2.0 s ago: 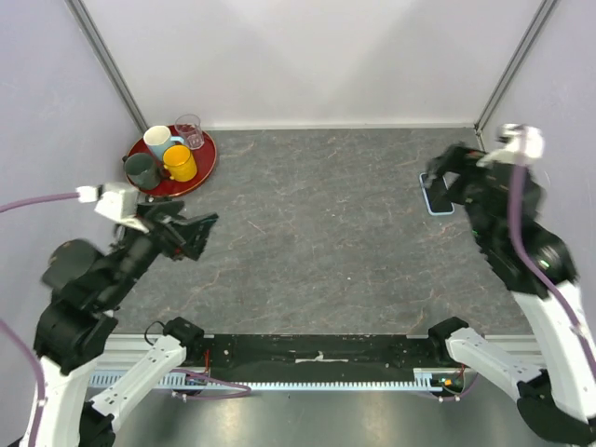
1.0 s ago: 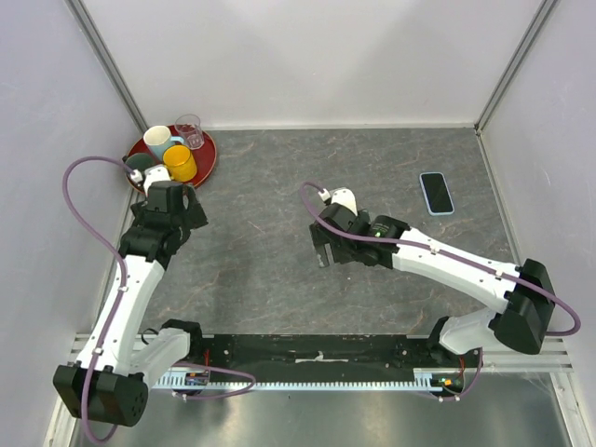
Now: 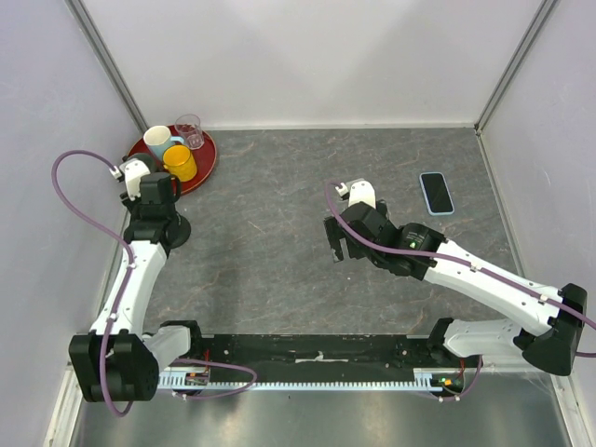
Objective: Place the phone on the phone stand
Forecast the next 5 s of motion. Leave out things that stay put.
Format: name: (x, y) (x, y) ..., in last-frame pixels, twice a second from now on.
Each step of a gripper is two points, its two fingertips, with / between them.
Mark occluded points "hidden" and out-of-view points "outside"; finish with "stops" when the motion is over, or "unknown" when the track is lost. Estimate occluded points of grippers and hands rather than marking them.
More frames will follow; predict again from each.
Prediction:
black phone stand with round base: (170, 223) (170, 223) (201, 218) (262, 232) (272, 234) (257, 234) (258, 236) (258, 236) (263, 237) stops
robot's left gripper: (139, 214)/(147, 210) (141, 212)/(141, 212) (176, 206)/(176, 206) (255, 216)/(255, 216) (253, 218)/(253, 218) (241, 220)/(241, 220) (241, 220)/(241, 220) (242, 220)/(242, 220) (239, 216)/(260, 218) (241, 209)/(262, 212) (241, 209)/(262, 212)
robot's right gripper: (335, 243)/(368, 232) (335, 243)/(368, 232) (334, 244)/(367, 233) (316, 248)/(348, 238) (283, 240)/(310, 239) (253, 222)/(268, 233) (254, 218)/(263, 229) (258, 221)/(262, 228) (265, 223)/(269, 229) stops

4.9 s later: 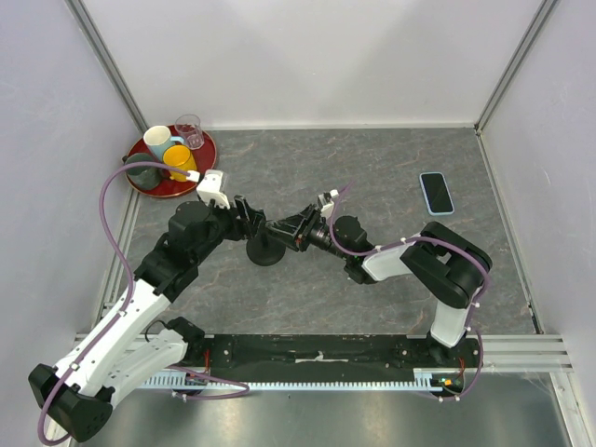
black phone stand with round base: (264, 239) (264, 234) (265, 226) (266, 219) stops
robot's left gripper: (241, 209)/(262, 212) (242, 209)/(262, 212) (242, 209)/(262, 212) (243, 210)/(263, 213) (244, 209)/(264, 212) (243, 208)/(263, 212) (242, 207)/(263, 211) (254, 209)/(272, 216) (270, 220)/(287, 228) (282, 233)/(298, 243) (283, 235)/(300, 245)
robot's right gripper: (268, 225)/(270, 232) (269, 220)/(271, 226) (267, 201)/(271, 207) (274, 199)/(277, 206) (268, 200)/(270, 207) (267, 199)/(269, 206) (275, 200)/(292, 211) (374, 183)/(404, 181) (418, 194)/(447, 188) (428, 195)/(456, 190) (429, 188)/(455, 191)

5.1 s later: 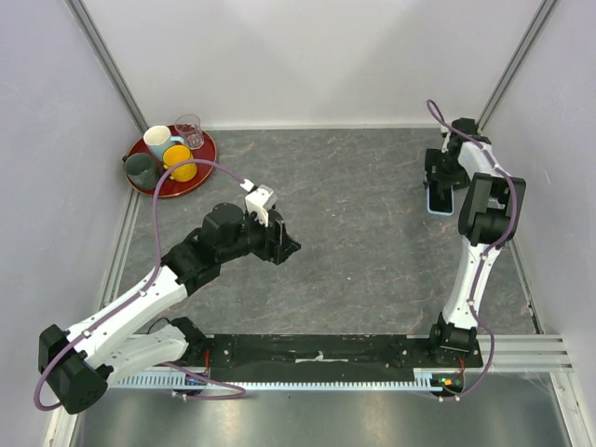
phone in light blue case: (440, 193) (408, 204) (362, 220) (338, 218) (328, 233) (328, 246) (329, 245) (330, 246) (323, 239) (308, 222) (300, 203)
robot's left gripper: (283, 235)/(299, 245) (281, 233)/(298, 242) (284, 233)/(299, 243) (294, 235)/(307, 246) (288, 202)/(307, 209) (297, 223)/(312, 226) (287, 218)/(302, 224) (307, 227)/(319, 232) (313, 235)/(320, 238) (302, 221)/(302, 221) (291, 200)/(291, 200)
robot's right gripper: (425, 189)/(451, 191) (407, 192)/(425, 194) (350, 217)/(370, 218) (330, 203)/(346, 203) (314, 238)/(327, 216) (312, 247)/(322, 221) (324, 242)/(337, 216) (320, 247)/(331, 220) (313, 247)/(323, 220) (310, 236)/(332, 207) (319, 249)/(338, 235)

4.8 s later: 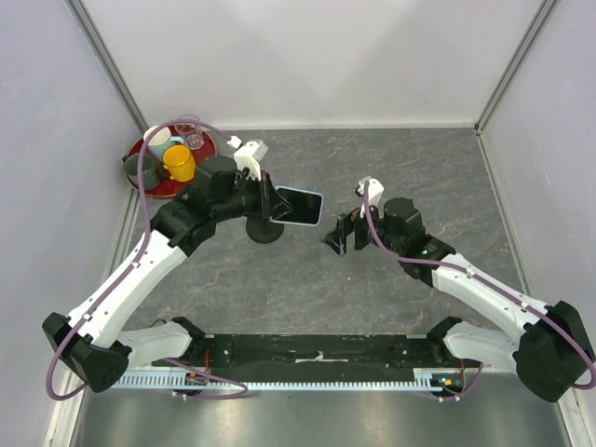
phone in light blue case: (296, 206) (308, 196) (323, 192) (321, 190) (312, 197) (303, 236) (304, 254) (295, 256) (287, 250) (282, 222) (282, 216)
robot's left gripper: (290, 207)/(291, 207) (299, 196)/(300, 196) (314, 193)/(314, 193) (317, 196)/(317, 196) (296, 198)/(308, 202) (251, 196)/(275, 216) (289, 249)/(293, 272) (299, 260)/(300, 266) (288, 256)/(289, 257) (284, 225)/(285, 226) (287, 220)/(288, 221)
robot's right gripper: (321, 238)/(343, 222) (330, 235)/(338, 227) (333, 212)/(329, 210) (336, 193)/(333, 191) (317, 189)/(316, 187) (296, 225)/(297, 222) (307, 249)/(307, 246) (298, 251)/(298, 248) (297, 245)/(305, 213) (299, 246)/(307, 219) (284, 254)/(288, 231)

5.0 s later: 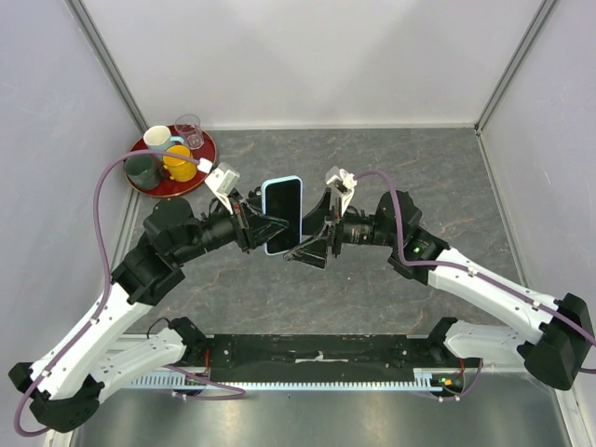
phone in light blue case: (282, 215) (282, 229) (290, 251) (296, 258) (296, 258) (296, 256) (329, 225) (352, 222) (354, 223) (354, 226) (353, 234)
black phone stand with round base: (264, 218) (264, 218) (264, 218) (264, 218) (264, 218) (264, 218) (264, 218) (264, 218) (265, 217) (269, 218) (302, 249)
robot's left gripper: (286, 220)/(287, 221) (287, 235)/(288, 237) (296, 259)/(296, 261) (300, 264)/(300, 266) (300, 265)/(300, 266) (298, 262)/(299, 266) (238, 209)/(262, 214) (242, 211)/(253, 212) (246, 204)/(252, 204) (254, 202)/(254, 202) (288, 228)/(288, 228)
robot's right gripper: (284, 254)/(289, 230) (282, 228)/(290, 197) (295, 251)/(294, 235) (299, 254)/(297, 241) (297, 254)/(296, 249) (296, 254)/(295, 250) (342, 215)/(344, 213) (356, 216)/(359, 214) (356, 220)/(359, 218) (355, 221)/(358, 219) (352, 230)/(355, 228)

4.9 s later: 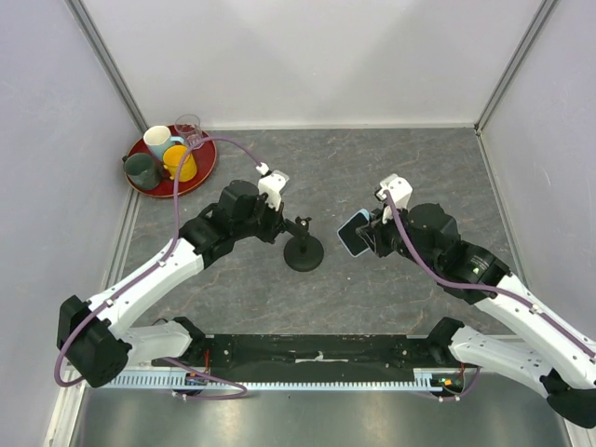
phone in light blue case: (359, 233) (336, 238) (333, 239) (333, 242) (332, 244) (331, 246) (316, 253) (290, 264) (278, 269) (276, 268) (276, 262)
black phone stand with round base: (302, 245) (304, 260) (304, 260) (304, 260) (304, 260) (305, 260) (304, 263) (301, 270) (298, 274) stops
robot's left gripper: (285, 224)/(285, 224) (290, 237)/(290, 237) (284, 234)/(289, 239) (277, 242)/(281, 246) (284, 236)/(287, 239) (288, 237)/(291, 239) (290, 238)/(290, 239) (287, 243)/(287, 244) stops
robot's right gripper: (358, 228)/(361, 226) (335, 233)/(338, 230) (332, 235)/(335, 232) (335, 237)/(337, 234) (333, 241)/(335, 238) (333, 242)/(335, 239) (329, 250)/(331, 247) (299, 269)/(298, 265) (273, 268)/(271, 264) (275, 265)/(274, 261) (277, 259)/(275, 256)

